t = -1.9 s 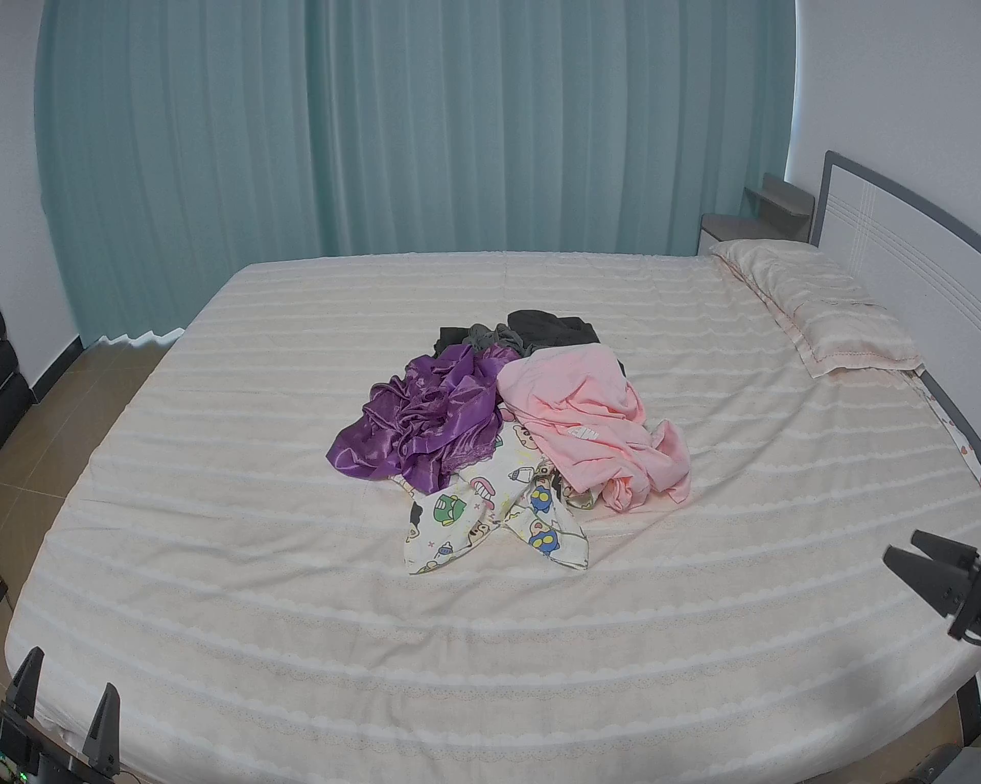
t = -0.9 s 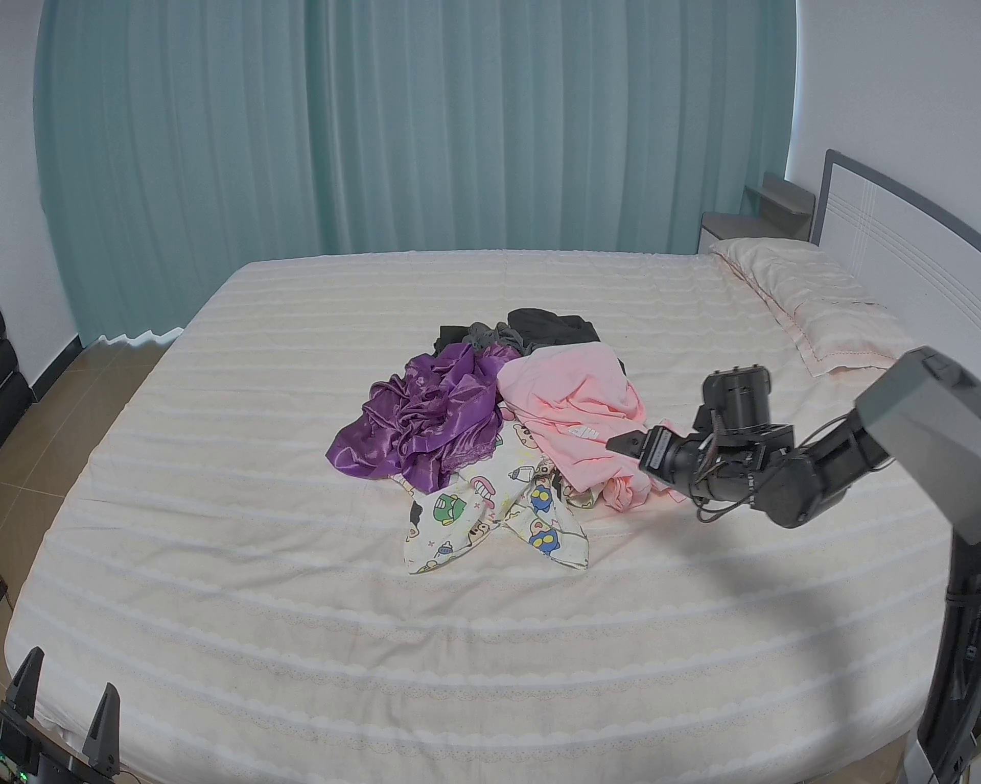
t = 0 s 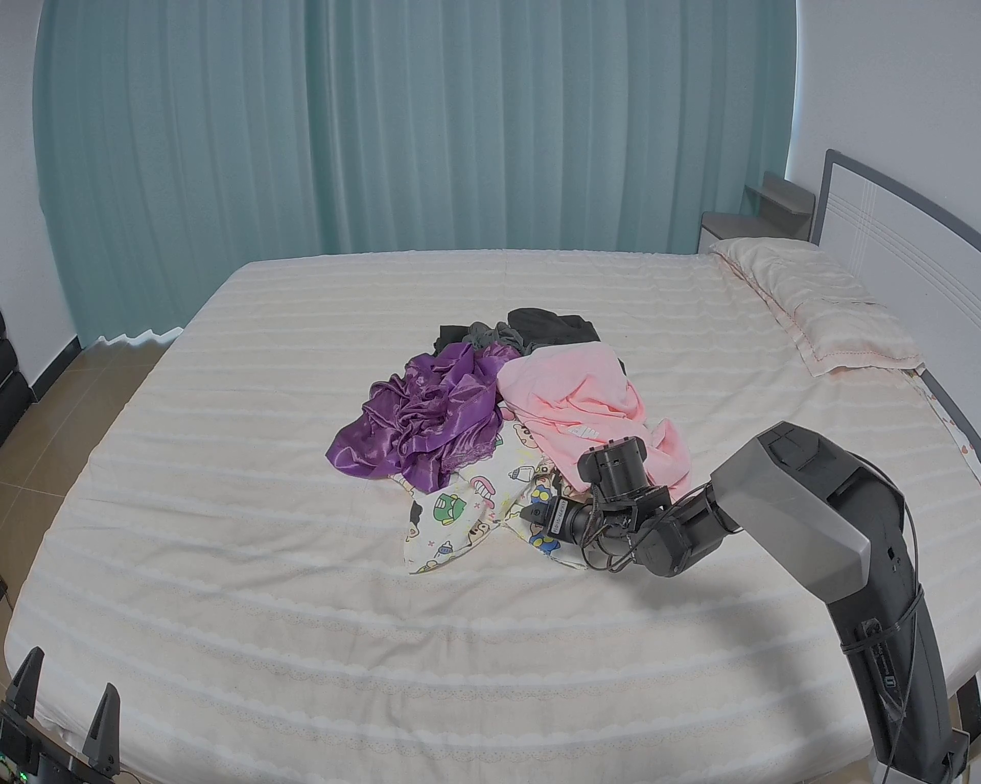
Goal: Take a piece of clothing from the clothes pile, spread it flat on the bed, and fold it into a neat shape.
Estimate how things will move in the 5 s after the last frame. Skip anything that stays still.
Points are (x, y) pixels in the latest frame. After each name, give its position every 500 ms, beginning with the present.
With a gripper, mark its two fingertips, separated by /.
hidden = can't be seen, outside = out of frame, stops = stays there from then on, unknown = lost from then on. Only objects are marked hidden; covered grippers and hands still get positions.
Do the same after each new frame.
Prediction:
white cartoon-print pajama shirt: (494, 490) (495, 490) (504, 489) (528, 489) (553, 496) (574, 486) (584, 477) (588, 471) (592, 470) (602, 487) (584, 394)
robot's left gripper: (43, 652)/(112, 687) (43, 652)/(112, 687) (43, 652)/(112, 687) (44, 649)/(116, 690) (58, 571)/(130, 645) (219, 526)/(295, 593) (373, 532)/(452, 578) (424, 529)/(501, 556) (419, 548)/(477, 563) (386, 522)/(389, 522) (300, 334)/(303, 333)
robot's right gripper: (527, 512)/(583, 530) (556, 523)/(559, 524) (575, 531)/(578, 532) (623, 516)/(625, 517) (662, 442)/(664, 444) (683, 372)/(683, 374) (685, 336)/(686, 338) (684, 321)/(684, 323) (692, 318)/(693, 320) (729, 331)/(729, 333) (777, 180)/(778, 184)

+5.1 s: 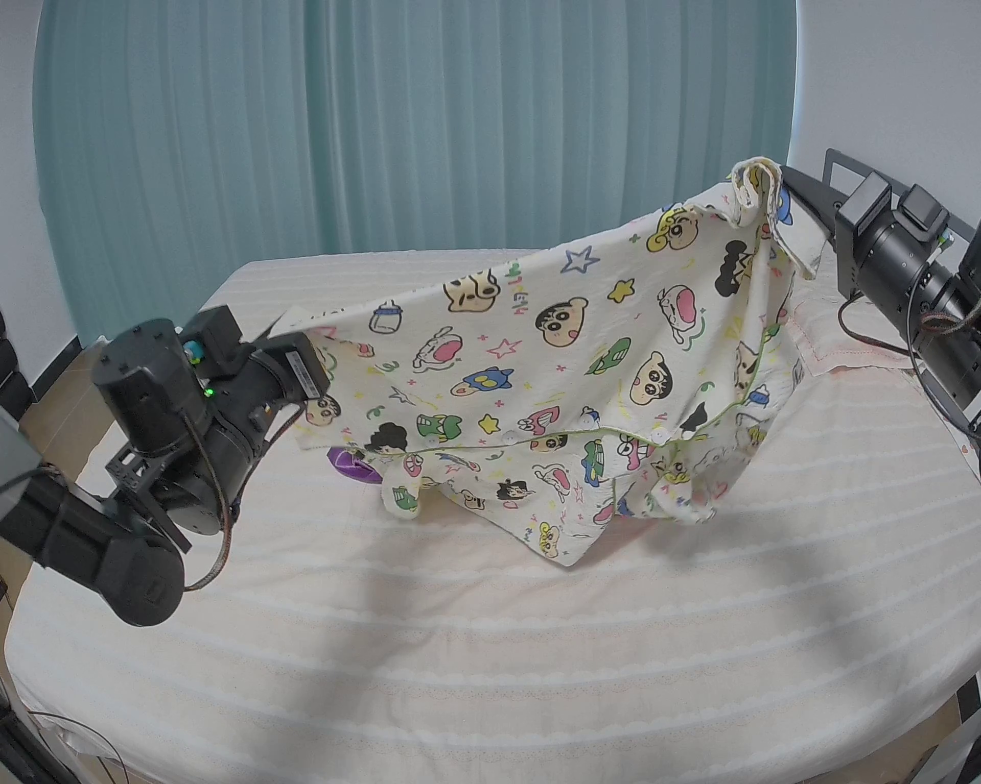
white cartoon-print pajama shirt: (579, 369) (568, 490) (559, 542) (555, 519) (554, 505) (553, 501) (555, 502) (561, 513) (561, 522) (566, 527) (572, 508)
robot's left gripper: (289, 308)/(293, 307) (330, 432)/(333, 430) (348, 496)/(351, 495) (337, 500)/(341, 499) (319, 489)/(322, 488) (305, 492)/(309, 491) (301, 484)/(304, 483) (286, 471)/(289, 470) (280, 473)/(284, 472) (276, 473)/(279, 472) (259, 460)/(262, 459)
robot's right gripper: (781, 166)/(782, 170) (708, 342)/(709, 346) (692, 401)/(692, 404) (705, 384)/(705, 387) (714, 374)/(714, 377) (710, 378)/(710, 381) (708, 371)/(708, 374) (696, 360)/(697, 363) (691, 367)/(691, 370) (706, 367)/(707, 370) (789, 360)/(788, 364)

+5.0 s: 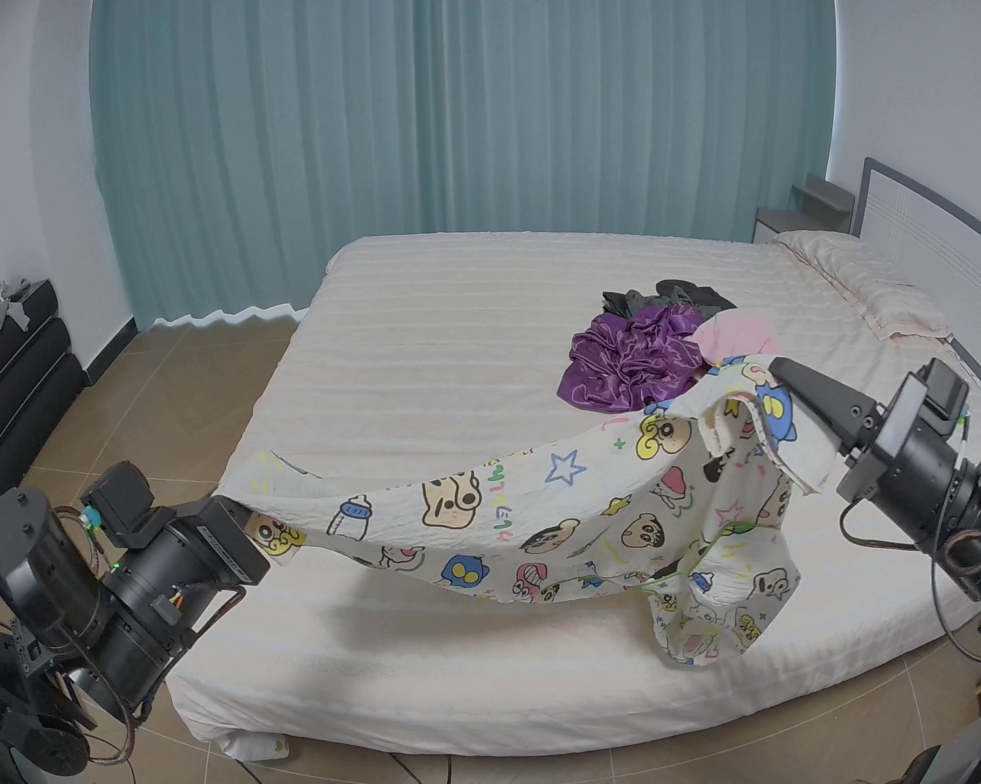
white cartoon-print pajama shirt: (572, 508) (596, 510) (598, 543) (562, 518) (546, 516) (539, 537) (533, 556) (533, 573) (535, 591) stops
robot's left gripper: (259, 460)/(262, 459) (204, 416)/(207, 415) (213, 430)/(217, 429) (240, 432)/(243, 431) (285, 372)/(288, 371) (317, 377)/(320, 376) (339, 410)/(342, 409) (328, 423)/(354, 415) (293, 434)/(347, 413) (277, 449)/(331, 426) (277, 455)/(331, 427)
robot's right gripper: (789, 360)/(788, 364) (972, 287)/(968, 290) (951, 262)/(949, 265) (839, 291)/(839, 294) (782, 293)/(783, 296) (728, 307)/(730, 310) (685, 353)/(687, 355) (657, 379)/(667, 389) (653, 371)/(678, 422) (698, 395)/(721, 445) (705, 434)/(735, 480)

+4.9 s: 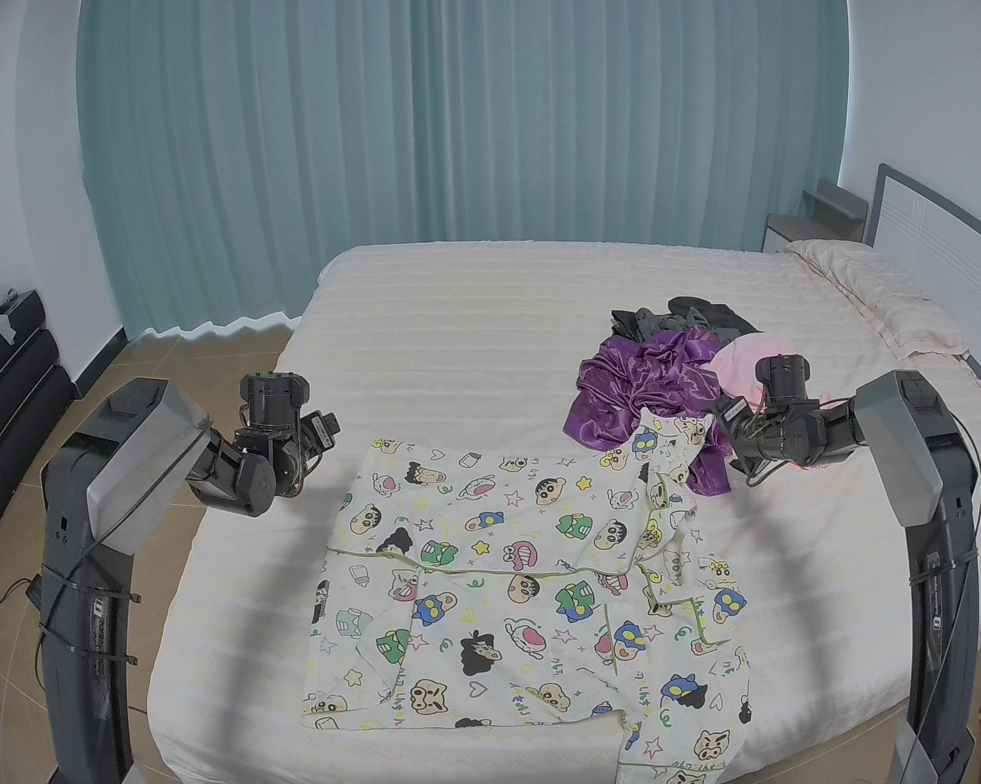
robot's left gripper: (277, 451)/(331, 424) (282, 524)/(333, 484) (309, 551)/(351, 496) (306, 553)/(348, 498) (305, 575)/(349, 523) (307, 589)/(352, 538) (322, 624)/(376, 584) (355, 648)/(415, 614) (371, 640)/(397, 625) (345, 607)/(348, 605) (332, 575)/(335, 574)
robot's right gripper: (705, 420)/(733, 468) (700, 509)/(736, 540) (695, 554)/(726, 571) (717, 553)/(719, 554) (780, 548)/(782, 549) (797, 563)/(803, 567) (788, 538)/(820, 571) (778, 550)/(804, 590) stops

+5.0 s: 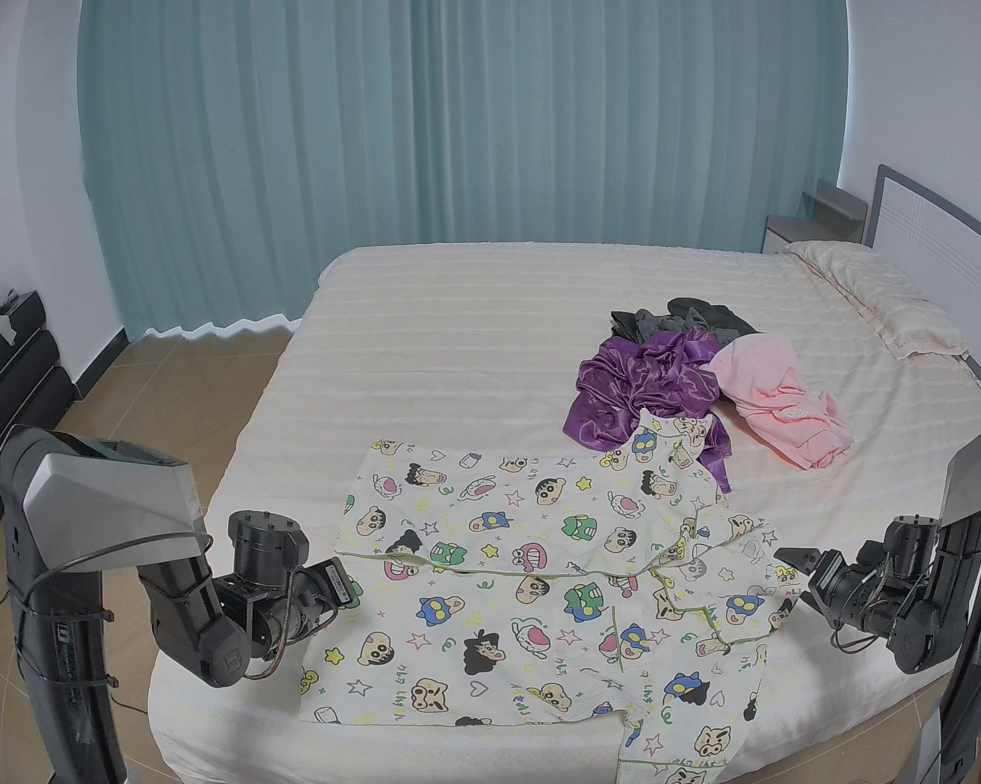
white cartoon-print pajama shirt: (546, 588) (546, 588) (545, 583) (544, 577) (543, 548) (543, 545) (541, 545) (540, 543) (540, 536) stops
robot's left gripper: (332, 575)/(335, 574) (291, 582)/(342, 560) (272, 614)/(324, 583) (291, 658)/(341, 621) (288, 664)/(343, 629) (312, 657)/(369, 626) (319, 636)/(322, 635) stops
robot's right gripper: (779, 553)/(803, 594) (781, 549)/(805, 589) (782, 548)/(807, 588) (766, 580)/(794, 616) (759, 586)/(788, 621) (753, 591)/(783, 625) (716, 625)/(756, 648) (715, 601)/(723, 606) (737, 553)/(739, 554) (744, 558)/(782, 583) (716, 630)/(756, 644)

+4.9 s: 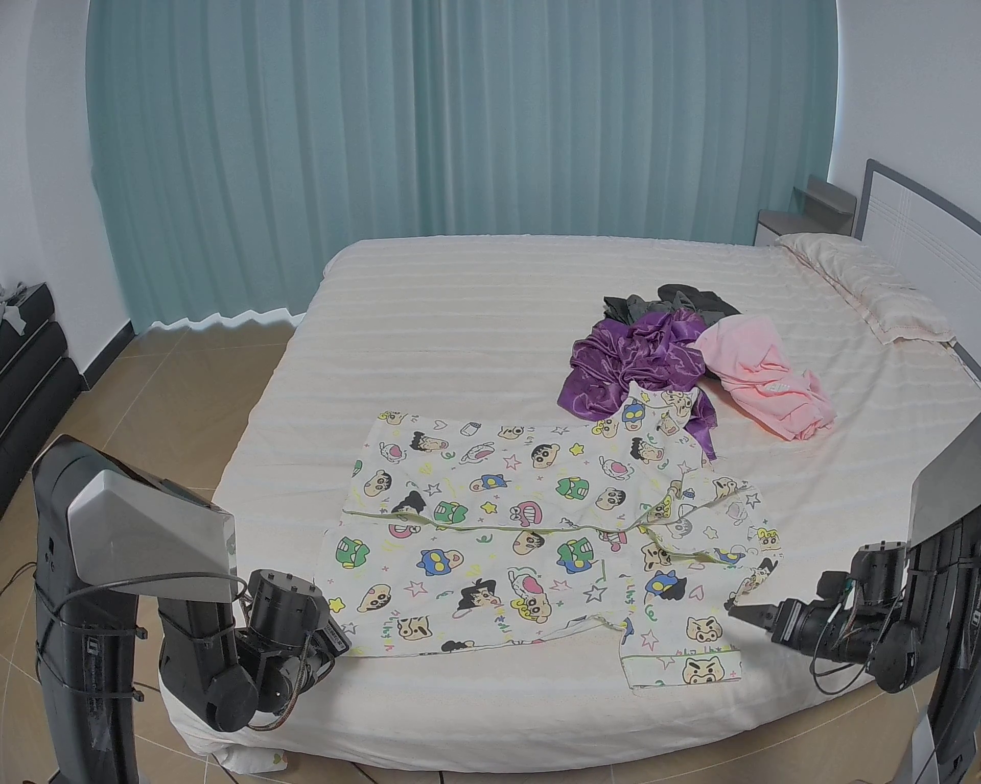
white cartoon-print pajama shirt: (541, 534) (541, 534) (541, 536) (541, 545) (538, 562) (534, 584) (531, 601) (529, 612) (531, 602) (531, 586) (528, 573)
robot's left gripper: (318, 634)/(321, 632) (318, 634)/(321, 633) (318, 627)/(321, 626) (308, 642)/(311, 641) (307, 682)/(310, 681) (305, 720)/(309, 720) (305, 751)/(309, 751) (298, 753)/(302, 754) (303, 703)/(307, 703) (308, 644)/(312, 643) (312, 614)/(315, 613)
robot's right gripper: (725, 620)/(764, 635) (690, 655)/(733, 664) (718, 668)/(720, 668) (743, 682)/(745, 683) (776, 695)/(779, 696) (791, 699)/(793, 699) (802, 716)/(804, 716) (806, 715)/(808, 715) (808, 679)/(811, 679) (798, 635)/(800, 636) (780, 604)/(782, 604)

